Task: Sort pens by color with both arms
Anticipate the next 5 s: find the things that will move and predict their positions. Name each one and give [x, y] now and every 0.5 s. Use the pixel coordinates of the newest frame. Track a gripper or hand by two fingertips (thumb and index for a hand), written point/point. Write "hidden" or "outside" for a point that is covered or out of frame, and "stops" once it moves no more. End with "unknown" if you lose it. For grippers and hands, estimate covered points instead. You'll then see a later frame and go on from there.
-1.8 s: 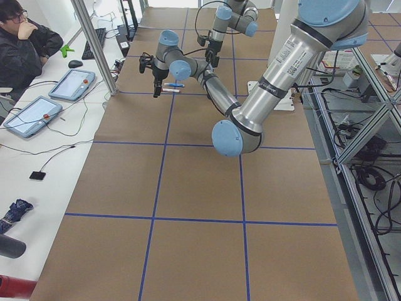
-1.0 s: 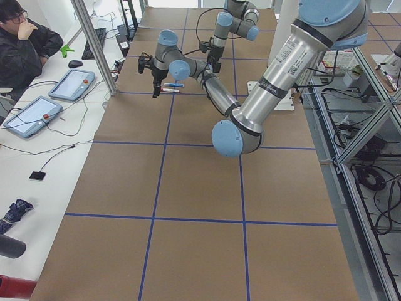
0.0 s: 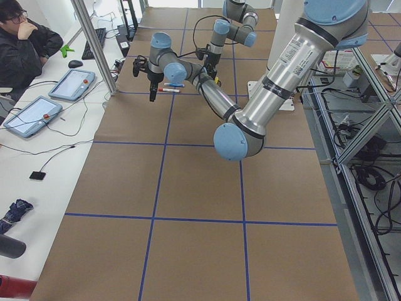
hand on the left: [26, 21]/[22, 16] [26, 21]/[22, 16] [26, 21]/[22, 16] [26, 21]/[22, 16] [26, 21]/[22, 16] [26, 21]/[22, 16] [35, 29]/[33, 30] [46, 40]/[48, 47] [54, 43]/[58, 47] [34, 55]/[40, 60] [21, 71]/[26, 77]
robot's left gripper: [152, 101]/[154, 88] [151, 101]/[153, 88] [152, 102]/[153, 89] [152, 102]/[153, 89] [152, 102]/[154, 89] [154, 101]/[155, 88] [152, 101]/[154, 88] [150, 103]/[151, 90] [147, 107]/[149, 93] stops
robot's right gripper: [208, 84]/[205, 78] [208, 85]/[206, 81] [208, 85]/[205, 81] [207, 84]/[206, 82] [206, 78]/[205, 76] [199, 63]/[199, 62] [184, 54]/[184, 53] [169, 57]/[170, 55] [161, 68]/[162, 66] [158, 76]/[159, 74] [157, 78]/[158, 77]

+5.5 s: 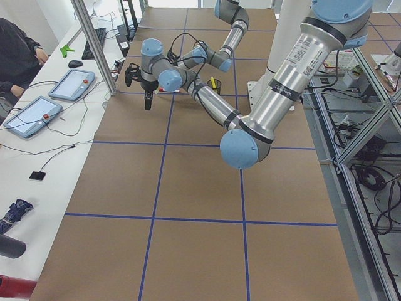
green highlighter: hidden [160, 90] [164, 90] [167, 91] hidden hidden hidden hidden hidden [169, 99] [169, 99]
hand on the right: [43, 63]/[48, 61] [38, 68]/[42, 68] [31, 76]/[34, 78] [26, 82]/[28, 85] outside outside outside outside outside outside outside
robot's right gripper: [157, 81]/[158, 79] [159, 83]/[160, 81] [164, 85]/[164, 83] [166, 83]/[166, 81] [157, 76]/[158, 75] [155, 79]/[156, 77] [157, 82]/[158, 80] [162, 86]/[162, 84] [169, 89]/[169, 87] [169, 91]/[170, 83] [163, 81]/[163, 71]

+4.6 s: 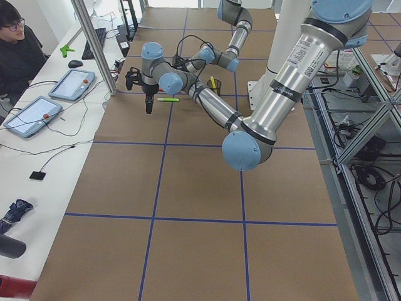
robot's left gripper: [148, 113]/[150, 99] [150, 108]/[150, 93] [175, 92]/[172, 79] [203, 79]/[200, 67] [210, 77]/[213, 67] [209, 78]/[216, 67] [208, 78]/[215, 68] [207, 78]/[216, 69] [207, 80]/[215, 72] [208, 80]/[214, 73] [210, 81]/[215, 75]
robot's right gripper: [168, 90]/[169, 80] [162, 75]/[161, 66] [163, 53]/[163, 46] [169, 41]/[169, 36] [171, 41]/[171, 35] stops

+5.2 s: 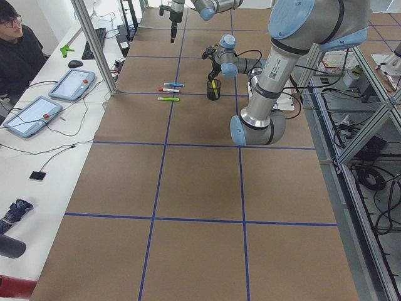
yellow highlighter: [215, 87] [218, 86] [218, 83] [218, 77] [208, 78] [195, 80] [185, 86] [177, 94] [169, 101] [168, 103] [167, 104]
robot's left gripper: [210, 82]/[215, 76] [211, 81]/[215, 77] [212, 78]/[214, 76] [212, 71]/[213, 69] [204, 67]/[205, 65] [188, 72]/[189, 70] [172, 83]/[172, 81] [164, 93]/[164, 91] [160, 99]/[160, 97] [159, 102]/[159, 100] [158, 104]/[158, 102]

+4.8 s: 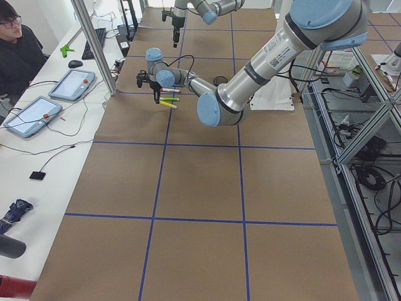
robot's left gripper: [158, 103]/[158, 101] [157, 104]/[157, 102] [156, 105]/[156, 103] [157, 106]/[157, 103] [156, 107]/[156, 99] [152, 102]/[152, 90] [148, 113]/[149, 100] [150, 157]/[153, 142] [160, 207]/[163, 187] [167, 222]/[169, 199] [170, 228]/[171, 205]
robot's right gripper: [175, 48]/[174, 41] [175, 48]/[174, 42] [175, 48]/[174, 42] [175, 48]/[174, 42] [175, 48]/[174, 42] [172, 44]/[172, 38] [170, 29]/[170, 23] [178, 17]/[177, 10] [191, 11]/[189, 5] [194, 8]/[194, 2] [196, 8]/[196, 4]

